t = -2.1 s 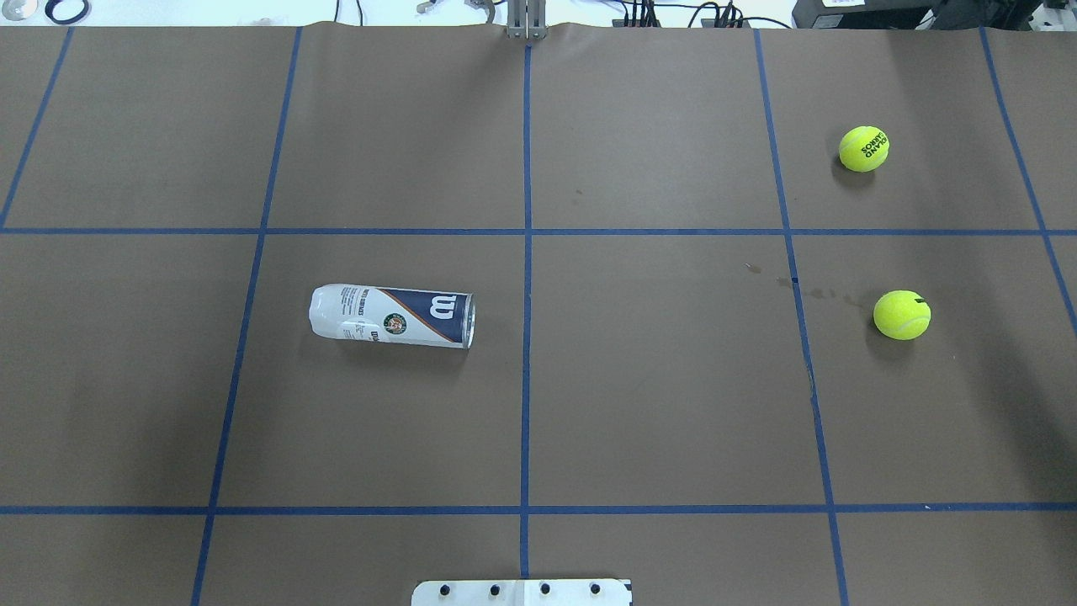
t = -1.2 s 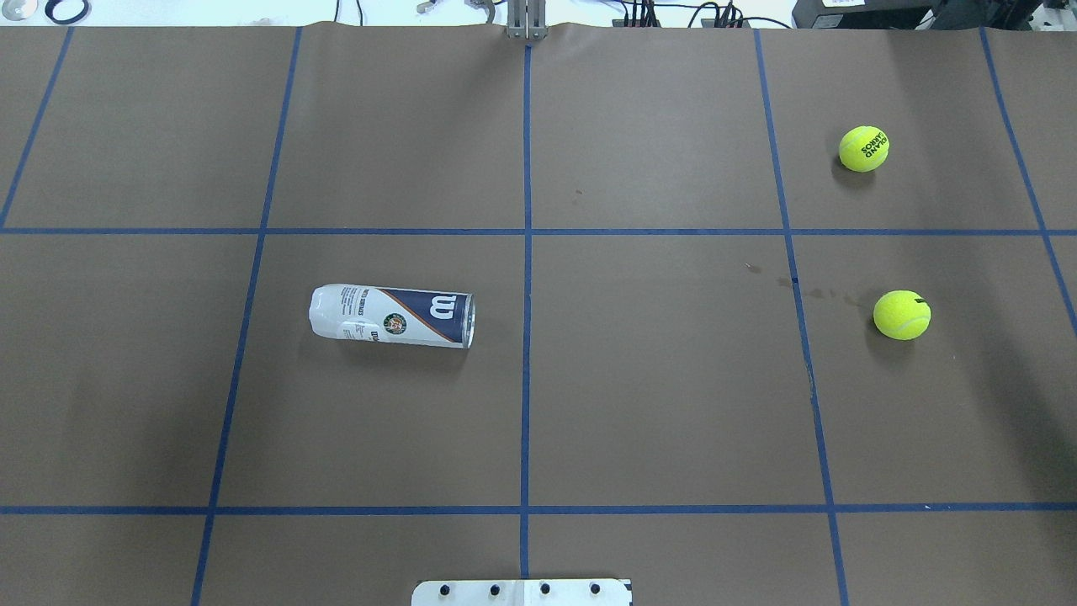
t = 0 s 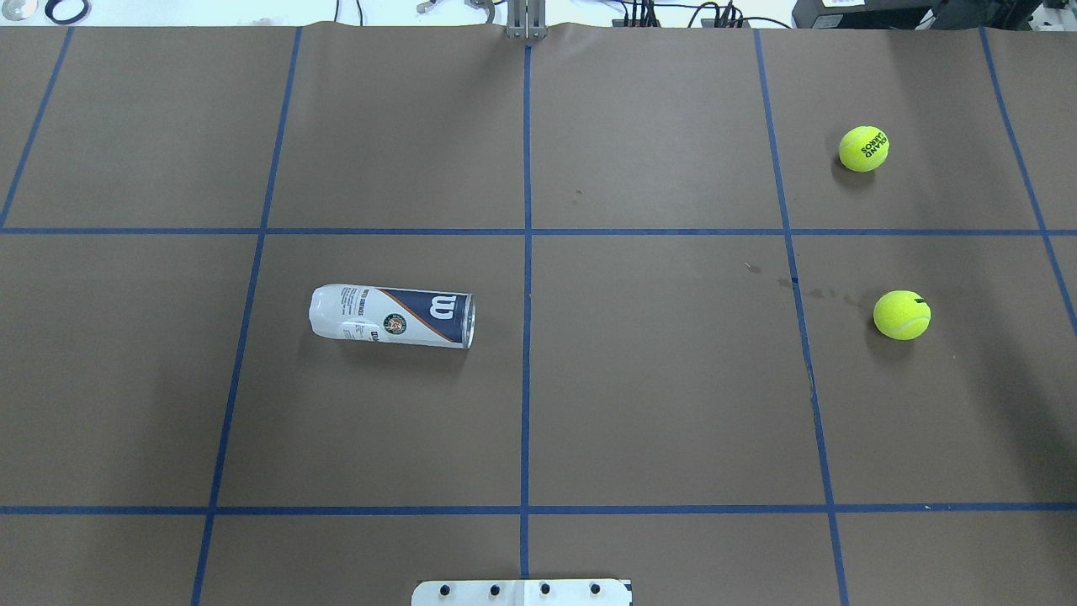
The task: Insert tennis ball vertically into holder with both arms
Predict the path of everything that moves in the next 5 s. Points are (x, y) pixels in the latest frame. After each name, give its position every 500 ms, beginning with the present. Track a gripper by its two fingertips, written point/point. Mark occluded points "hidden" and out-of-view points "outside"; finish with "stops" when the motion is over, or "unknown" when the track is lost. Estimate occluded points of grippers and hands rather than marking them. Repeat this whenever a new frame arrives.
robot's left gripper: outside outside/(11, 205) (92, 176)/(125, 202) (265, 196)/(289, 227) (331, 216)/(359, 253) (378, 206)/(403, 253) (402, 228)/(424, 283) (425, 242)/(440, 303) (446, 258)/(452, 322) (455, 274)/(454, 339) (467, 292)/(462, 357)

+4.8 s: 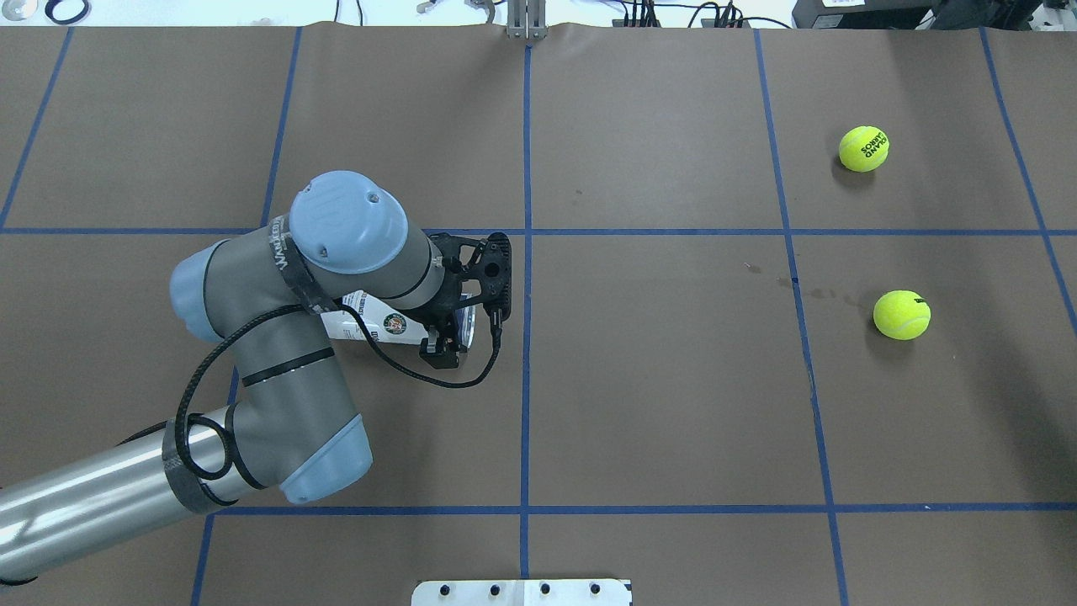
white tennis ball can: (392, 316) (392, 316) (392, 316) (392, 316) (392, 316) (394, 318) (404, 312) (448, 282) (496, 270) (531, 253) (551, 232)
robot's left gripper: (464, 289)/(461, 354) (465, 293)/(460, 357) (468, 289)/(463, 352) (466, 292)/(461, 354) (466, 294)/(461, 355) (469, 298)/(463, 357) (474, 300)/(470, 352) (522, 253)/(521, 309) (567, 202)/(581, 262) (571, 189)/(597, 244) (566, 144)/(601, 197)
robot's right gripper: outside outside outside outside outside outside outside outside outside (1073, 213)/outside (1069, 209)/outside

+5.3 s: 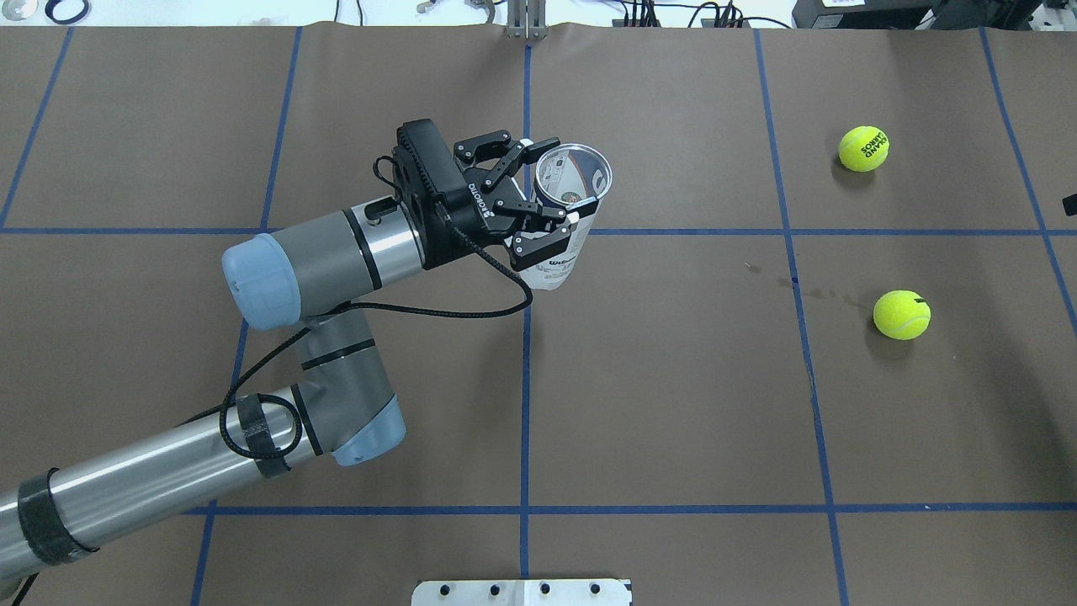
white tennis ball can: (560, 221) (563, 236) (547, 249) (526, 264) (530, 274) (531, 281) stops
robot's left gripper: (561, 150)/(595, 202) (559, 171)/(594, 222) (524, 188)/(558, 236) (511, 204)/(543, 251) (517, 217)/(549, 264) (516, 218)/(552, 271) (515, 221)/(553, 278) (515, 228)/(553, 285) stops
robot's right gripper: (1067, 208)/outside (1065, 209)/outside (1063, 209)/outside (1058, 209)/outside (1056, 209)/outside (1055, 208)/outside (1046, 211)/outside (1019, 223)/(1074, 214) (975, 233)/(1030, 229) (908, 277)/(965, 271) (888, 311)/(945, 302)

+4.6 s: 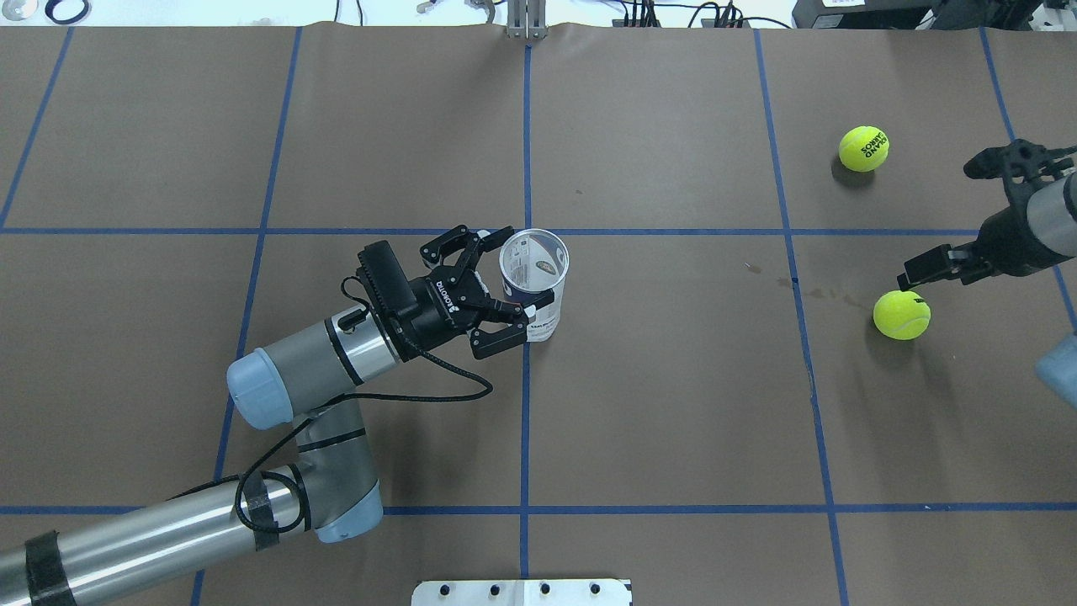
yellow tennis ball: (902, 315) (902, 315) (893, 309) (883, 302) (832, 267) (711, 224) (616, 215) (566, 218) (546, 235) (544, 242) (540, 248)
robot's right gripper: (903, 283)/(960, 277) (888, 313)/(945, 304) (881, 320)/(936, 311) (882, 319)/(920, 312) (823, 275)/(864, 273) (688, 216)/(736, 226) (573, 208)/(625, 225) (529, 214)/(582, 231) (521, 227)/(573, 243) (519, 234)/(572, 250) (513, 243)/(566, 258)

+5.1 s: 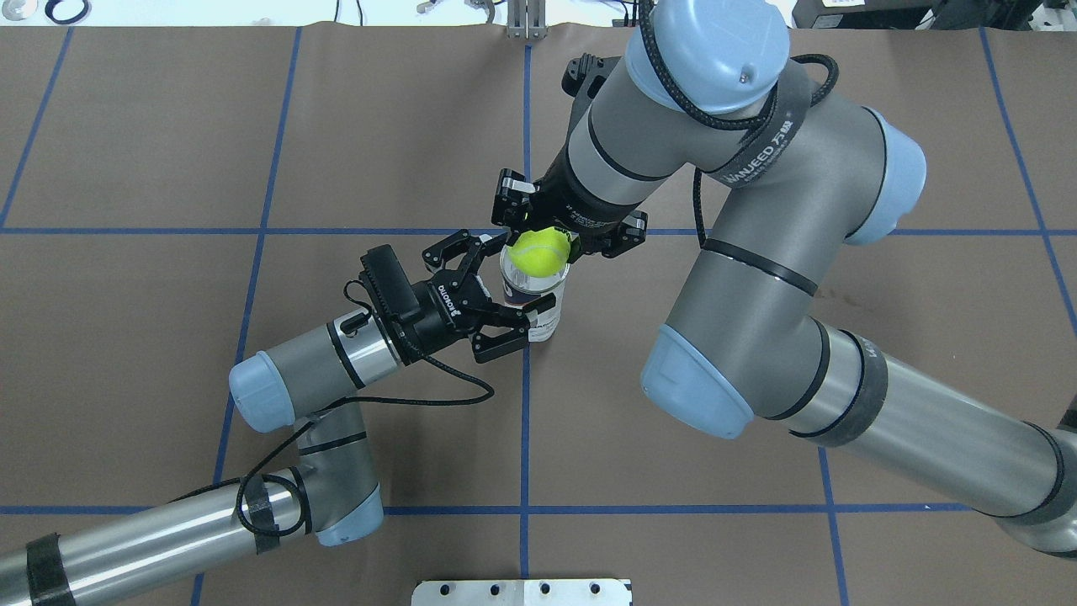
yellow tennis ball: (538, 249) (535, 282) (533, 303) stops
yellow tennis ball with black lettering: hidden hidden hidden (863, 148) (863, 148) (863, 148) (863, 148) (852, 140) (840, 131) (817, 129) (736, 166)
robot's right gripper: (513, 244)/(566, 258) (503, 237)/(580, 258) (580, 219)/(655, 237) (745, 159)/(815, 165) (824, 129)/(888, 134) (844, 138)/(903, 142) (842, 145)/(901, 147) (838, 149)/(893, 152) (835, 145)/(877, 147) (799, 123)/(846, 128) (713, 157)/(765, 175)

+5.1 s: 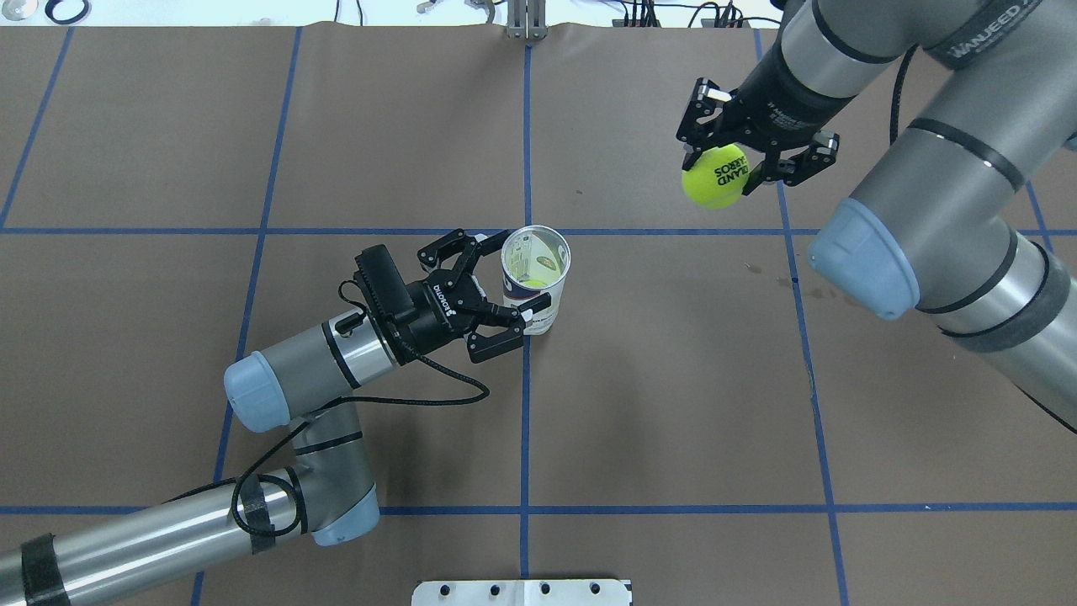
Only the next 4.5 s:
yellow tennis ball with black lettering: (717, 175) (632, 210) (567, 223) (548, 241) (541, 260) (533, 280) stops
robot's left gripper: (512, 238)/(549, 296) (507, 241)/(543, 298) (507, 242)/(543, 299) (507, 242)/(543, 299) (507, 242)/(543, 299) (506, 242)/(543, 300) (506, 241)/(542, 299) (481, 236)/(517, 296) (377, 187)/(417, 242) (261, 139)/(311, 176)
robot's right gripper: (686, 168)/(738, 189) (586, 208)/(639, 234) (536, 219)/(590, 244) (504, 212)/(556, 237) (507, 221)/(559, 244) (503, 226)/(565, 253) (512, 225)/(579, 254) (585, 198)/(658, 232) (675, 181)/(748, 205) (802, 164)/(876, 171)

